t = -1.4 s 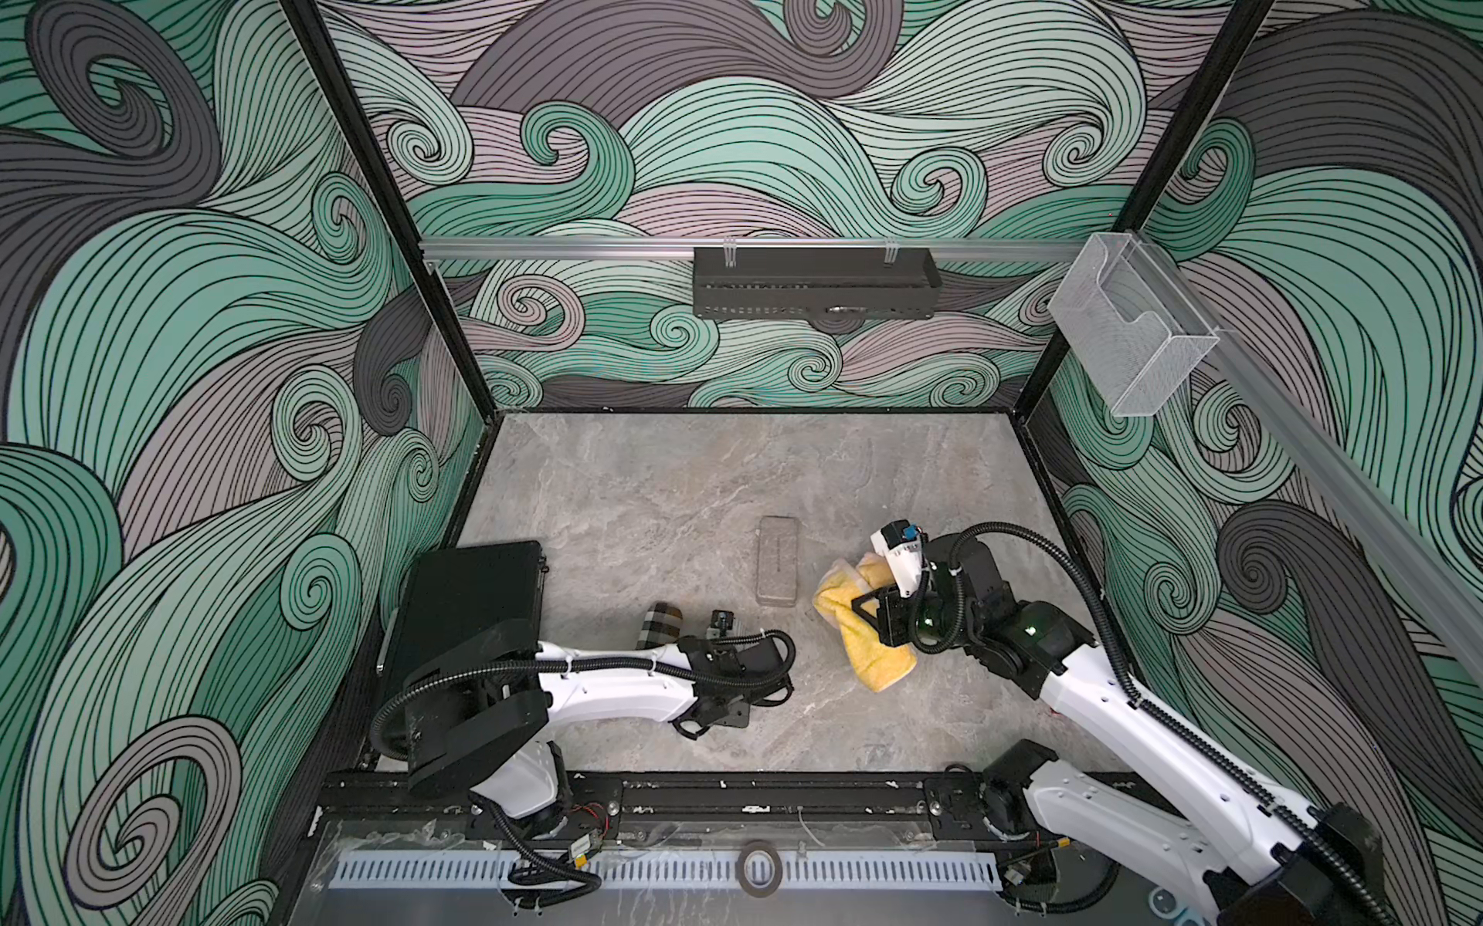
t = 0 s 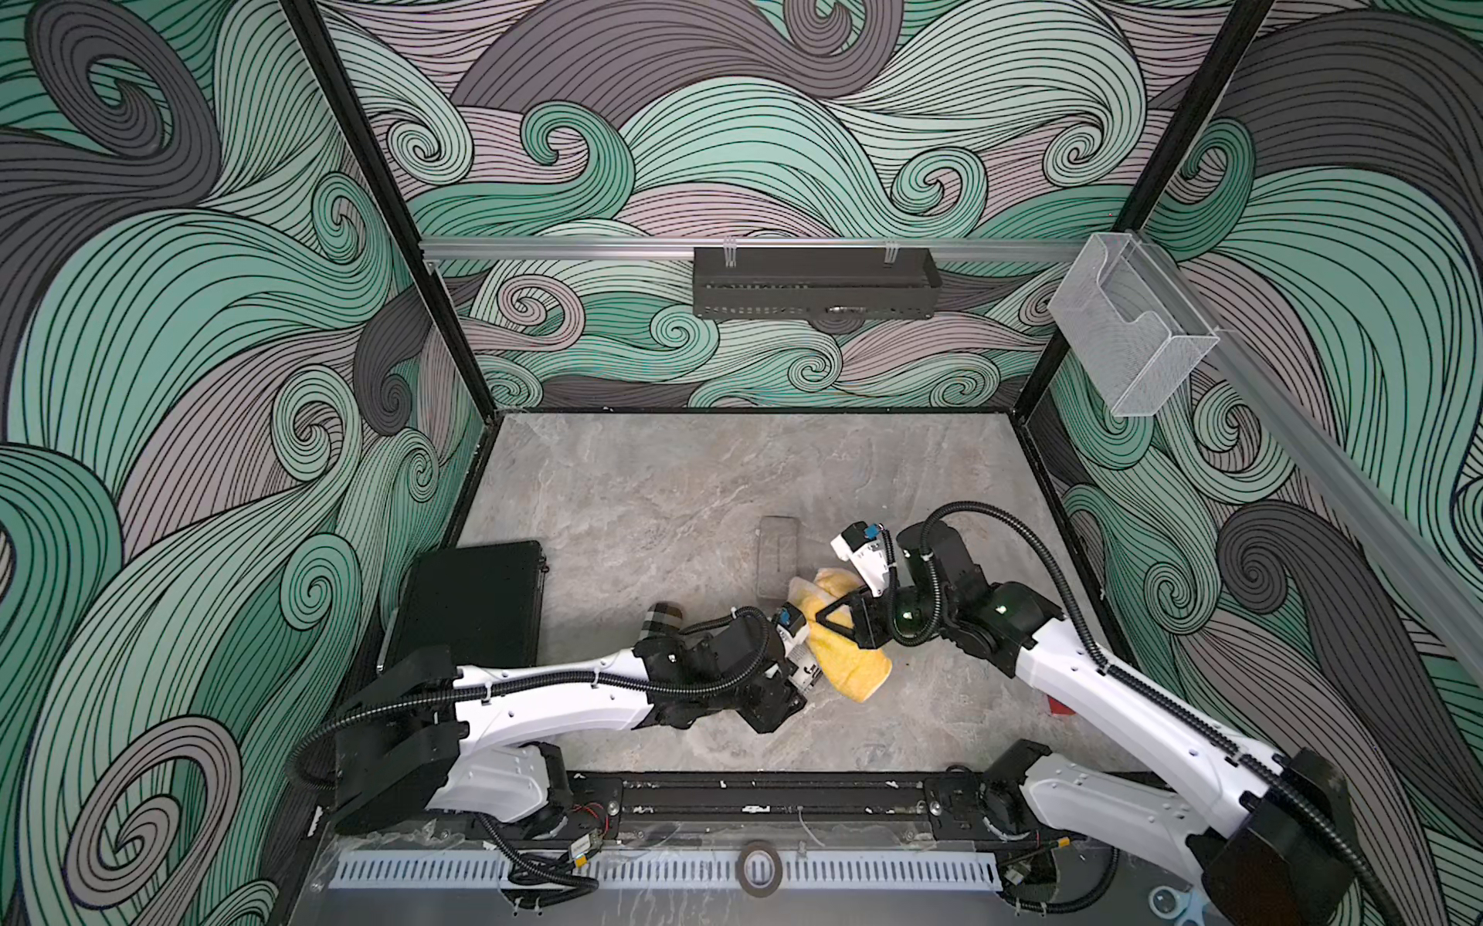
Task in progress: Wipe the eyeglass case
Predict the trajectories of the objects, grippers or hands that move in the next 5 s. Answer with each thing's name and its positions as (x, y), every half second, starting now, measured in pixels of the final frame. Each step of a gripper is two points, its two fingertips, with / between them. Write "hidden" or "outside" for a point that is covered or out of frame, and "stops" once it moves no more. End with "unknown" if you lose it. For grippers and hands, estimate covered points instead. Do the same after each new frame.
robot's right gripper: (817, 620)/(823, 617) (796, 643)/(801, 641) (803, 637)/(810, 635) (792, 633)/(798, 631) (818, 629)/(825, 627) (791, 637)/(797, 634) (795, 629)/(802, 628) (804, 625)/(812, 623) (777, 641)/(783, 639) (799, 629)/(805, 627) (811, 625)/(818, 623)

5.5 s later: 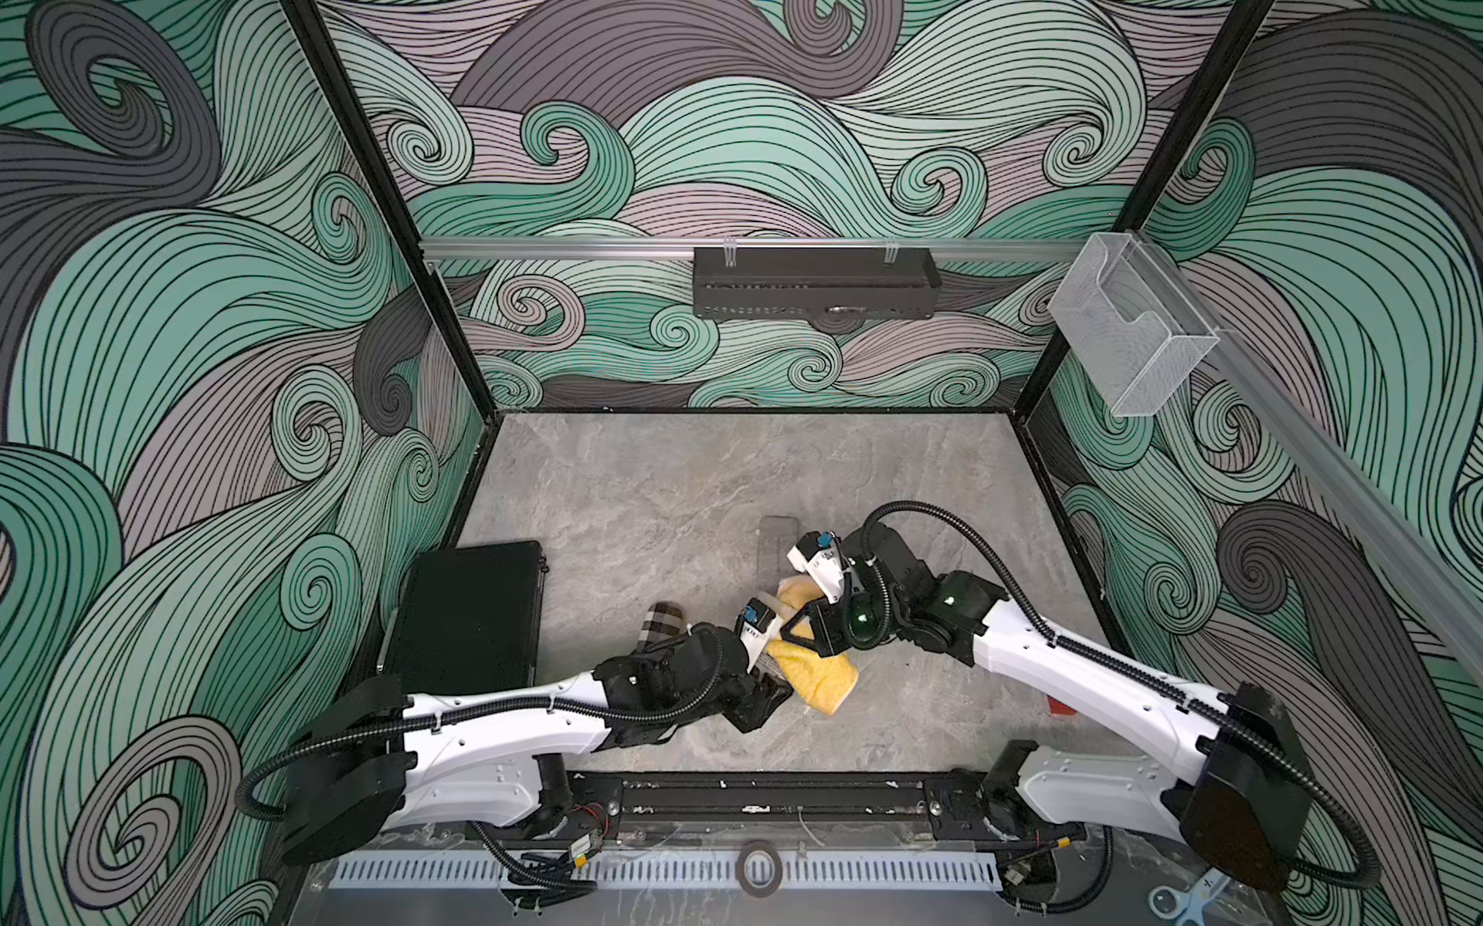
newspaper-print eyeglass case: (762, 655) (769, 647) (776, 639) (788, 632) stops
yellow cloth: (813, 648) (817, 651) (820, 653) (843, 634) (862, 625) (856, 629) (837, 646) (837, 645) (850, 632) stops
robot's left gripper: (762, 666)/(787, 686) (755, 652)/(778, 664) (767, 654)/(785, 657) stops
robot's right gripper: (784, 633)/(790, 631) (836, 604)/(843, 602) (792, 636)/(798, 631) (824, 619)/(832, 615) (846, 607)/(854, 604) (805, 638)/(810, 633) (811, 634)/(817, 629) (830, 621)/(837, 617) (836, 612)/(843, 609) (832, 616)/(839, 612) (803, 633)/(809, 629)

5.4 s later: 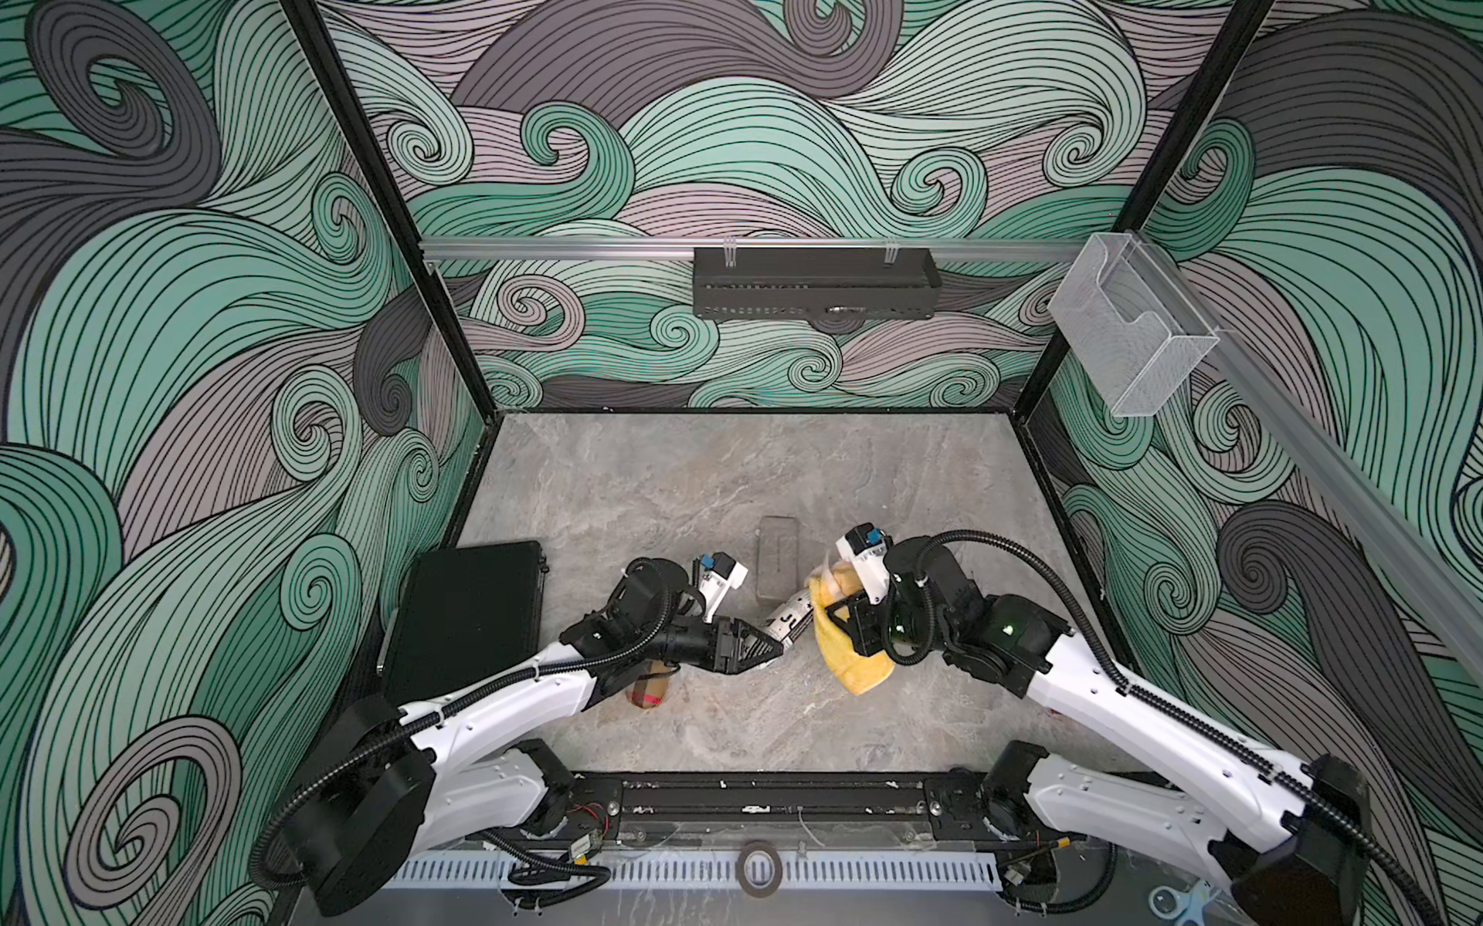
yellow cloth: (853, 630) (838, 645) (823, 661) (809, 676) (823, 670) (834, 661) (847, 650) (846, 653) (843, 649) (847, 628) (849, 608)
robot's right gripper: (827, 613)/(834, 610) (832, 618)/(839, 615) (831, 630)/(838, 626) (783, 653)/(788, 646) (808, 633)/(814, 627) (826, 617)/(833, 611) (799, 643)/(805, 635) (792, 652)/(798, 645) (840, 604)/(848, 600) (846, 573)/(851, 572) (843, 579)/(848, 579)

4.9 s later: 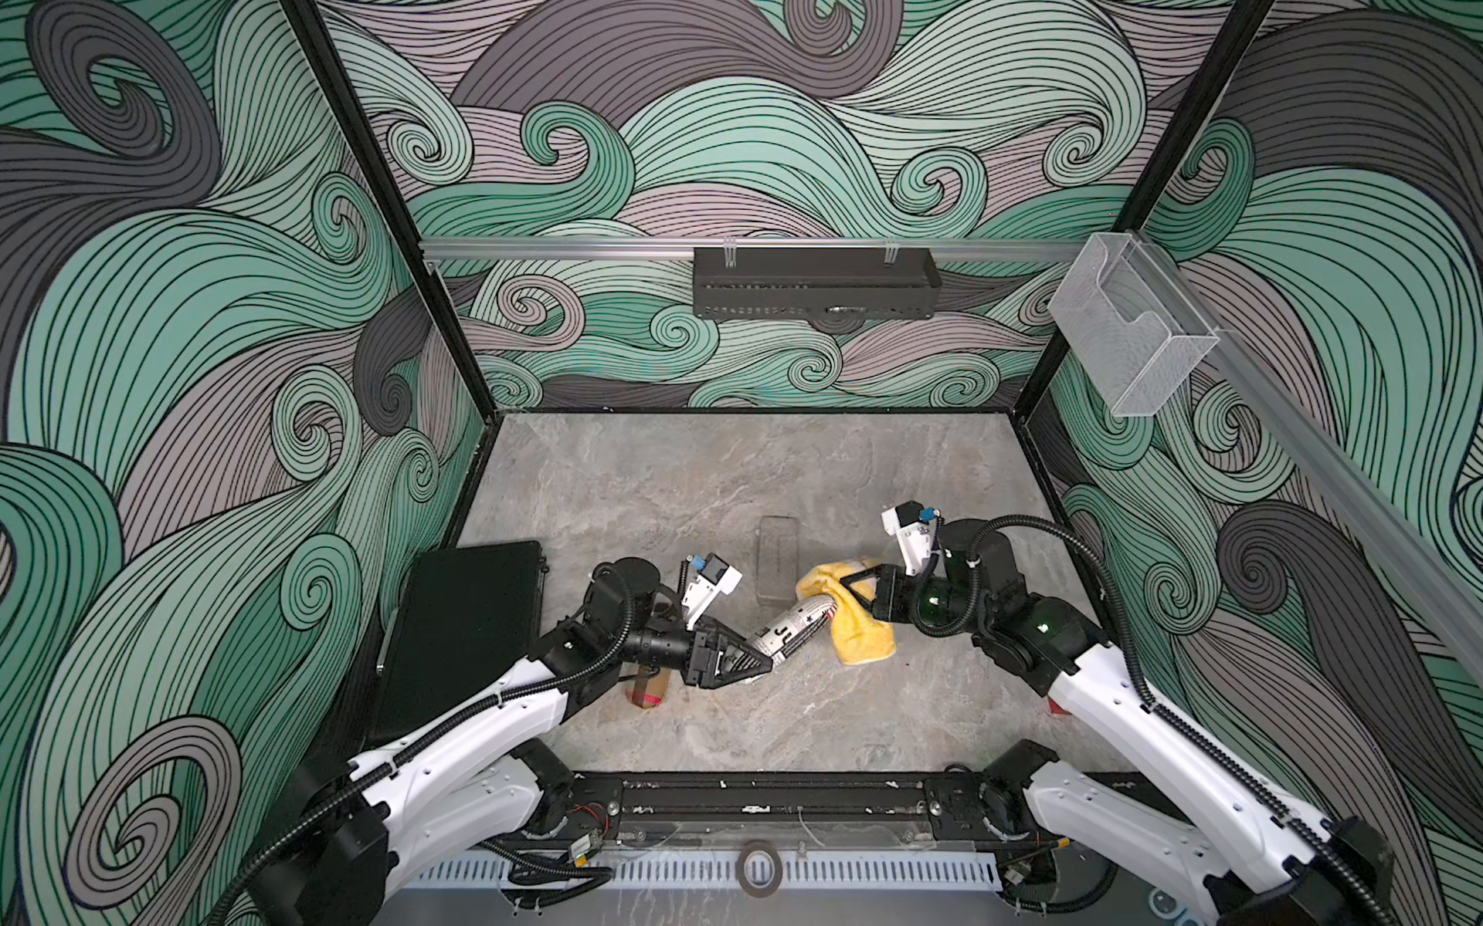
yellow cloth: (850, 611) (847, 606) (845, 612) (851, 618) (876, 628) (876, 597) (839, 583) (816, 581) (808, 590) stops
robot's left gripper: (759, 655)/(769, 666) (759, 657)/(769, 666) (759, 656)/(768, 666) (757, 659)/(768, 668) (749, 645)/(764, 654) (740, 638)/(765, 660) (741, 628)/(762, 658) (770, 616)/(787, 648) stops
robot's right gripper: (841, 584)/(847, 585) (830, 581)/(835, 582) (827, 581)/(831, 581) (831, 588)/(835, 587) (859, 605)/(866, 605) (863, 574)/(870, 572) (824, 560)/(830, 559) (773, 577)/(778, 575) (811, 568)/(817, 566) (771, 591)/(776, 589) (800, 577)/(806, 575)

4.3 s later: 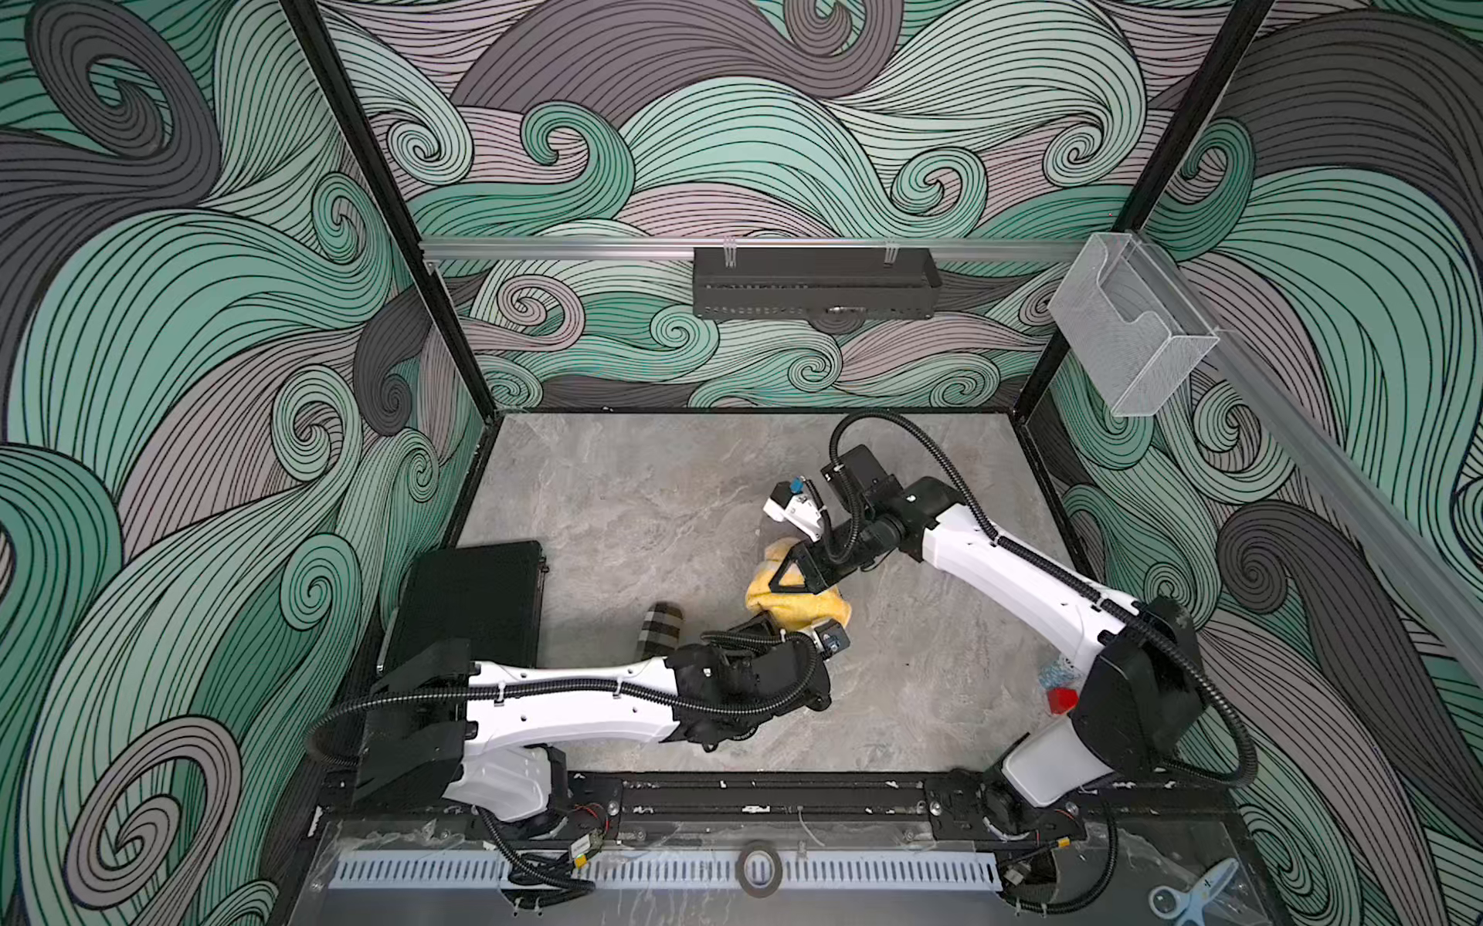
newspaper-print eyeglass case: (765, 632) (768, 632) (770, 632) (767, 632) (767, 631) (765, 631) (757, 635) (756, 633) (756, 624) (736, 643) (720, 658)
yellow cloth: (797, 593) (806, 595) (815, 597) (810, 599) (814, 600) (812, 603) (798, 607) (805, 609) (867, 615) (867, 632) (868, 646)
robot's left gripper: (767, 616)/(783, 648) (763, 622)/(779, 654) (760, 617)/(777, 648) (758, 621)/(775, 653) (757, 620)/(774, 651) (752, 622)/(769, 652) (748, 625)/(766, 655) (748, 621)/(767, 649) (726, 635)/(753, 660) (699, 650)/(731, 660) (697, 669)/(729, 675)
robot's right gripper: (774, 587)/(779, 585) (813, 574)/(820, 572) (775, 590)/(780, 588) (814, 577)/(821, 575) (784, 591)/(790, 589) (779, 596)/(784, 594) (794, 594)/(801, 591) (770, 605)/(775, 602) (865, 594)/(874, 592) (849, 627)/(856, 624) (855, 628)/(862, 625)

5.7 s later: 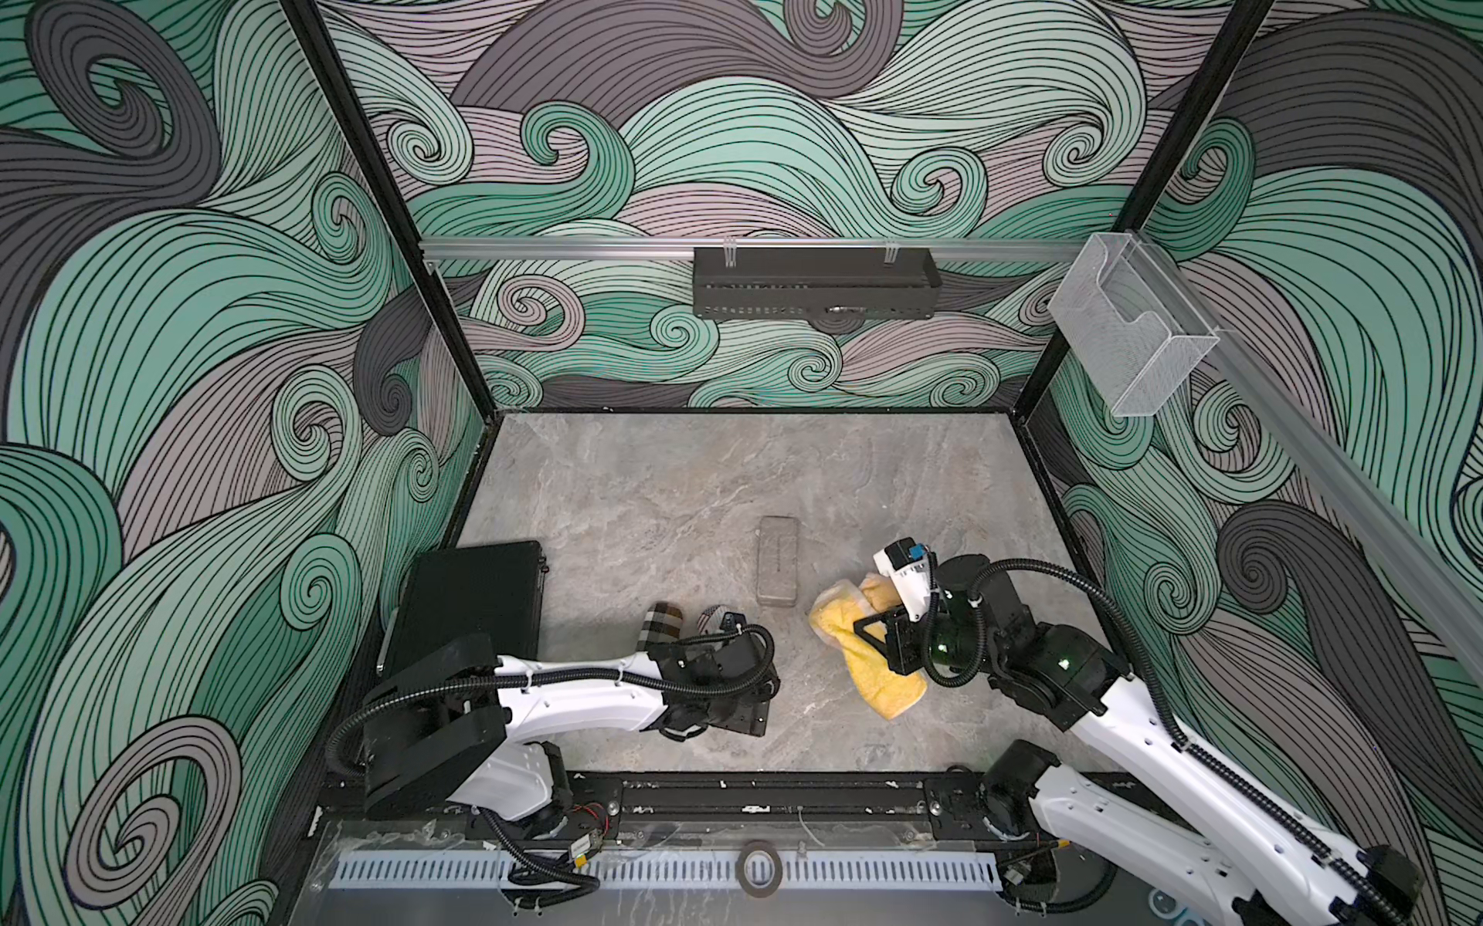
newspaper-print eyeglass case: (718, 657) (718, 657) (718, 657) (718, 657) (718, 657) (718, 657) (721, 657) (735, 656) (750, 655) (758, 656) (763, 658)
yellow cloth: (869, 646) (881, 646) (885, 648) (883, 648) (876, 648) (866, 643) (853, 641) (832, 653) (810, 664) (809, 662) (822, 651)
robot's left gripper: (714, 699)/(765, 710) (775, 680)/(823, 694) (765, 636)/(812, 653) (707, 648)/(756, 670) (702, 664)/(746, 691) (709, 666)/(738, 686) (716, 673)/(743, 696) (747, 674)/(773, 700) (748, 671)/(774, 697) (746, 668)/(773, 692) (756, 663)/(783, 686)
robot's right gripper: (856, 627)/(862, 624) (868, 626)/(875, 623) (875, 626)/(883, 624) (865, 630)/(872, 628) (862, 631)/(869, 628) (859, 630)/(866, 627) (834, 619)/(840, 617) (789, 622)/(794, 619) (789, 639)/(795, 636) (804, 627)/(811, 624) (770, 648)/(775, 644)

